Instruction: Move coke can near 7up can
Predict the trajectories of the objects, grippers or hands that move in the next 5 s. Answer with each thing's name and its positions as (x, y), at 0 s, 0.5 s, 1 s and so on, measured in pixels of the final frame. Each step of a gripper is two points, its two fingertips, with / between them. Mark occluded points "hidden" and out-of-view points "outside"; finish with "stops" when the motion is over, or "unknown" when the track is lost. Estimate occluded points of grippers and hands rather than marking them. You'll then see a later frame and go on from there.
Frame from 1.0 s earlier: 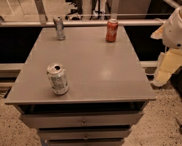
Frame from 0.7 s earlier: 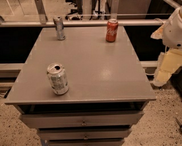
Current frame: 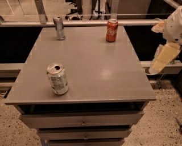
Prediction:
red coke can: (112, 31) (112, 31) (112, 31) (112, 31) (112, 31) (113, 30) (116, 27) (119, 25) (121, 22) (119, 22) (118, 22)
robot gripper: (151, 72)/(152, 29) (138, 57)/(144, 22) (122, 46)/(133, 21) (112, 42)/(125, 23) (107, 39)/(119, 23) (105, 35)/(115, 23) (109, 31)/(117, 22) (113, 27)/(119, 21) (117, 24)/(121, 19) (115, 24)/(120, 19) (113, 24)/(118, 19)

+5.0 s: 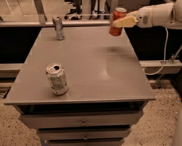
red coke can: (118, 22) (112, 30) (107, 37) (105, 40) (100, 49) (92, 60) (85, 67) (79, 73) (76, 74) (76, 73) (76, 73)
robot gripper: (113, 24)/(118, 19) (108, 33)/(114, 25) (103, 41)/(109, 31) (101, 45)/(107, 33) (96, 54)/(102, 41) (88, 67)/(94, 50) (82, 74)/(88, 57) (76, 80)/(82, 62) (73, 81)/(78, 63) (73, 85)/(79, 58) (82, 85)/(87, 49)

